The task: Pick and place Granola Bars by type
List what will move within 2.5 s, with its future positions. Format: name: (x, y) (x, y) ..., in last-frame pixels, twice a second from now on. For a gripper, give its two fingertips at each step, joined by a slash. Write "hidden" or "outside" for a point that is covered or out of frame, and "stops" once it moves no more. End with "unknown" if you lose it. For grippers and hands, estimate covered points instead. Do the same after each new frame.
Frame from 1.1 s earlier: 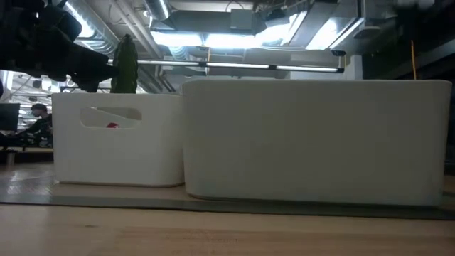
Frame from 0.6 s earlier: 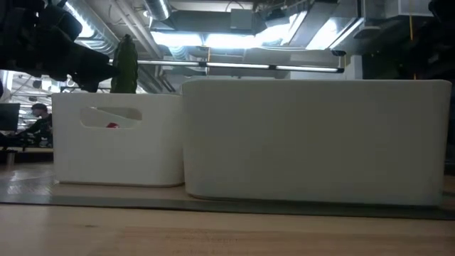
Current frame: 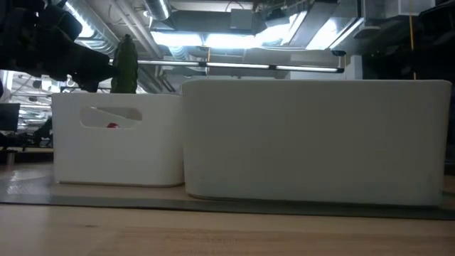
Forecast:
robot's right gripper: (391, 61)/(363, 66) (387, 61)/(360, 67) (381, 50)/(358, 66) (377, 52)/(356, 72) stops

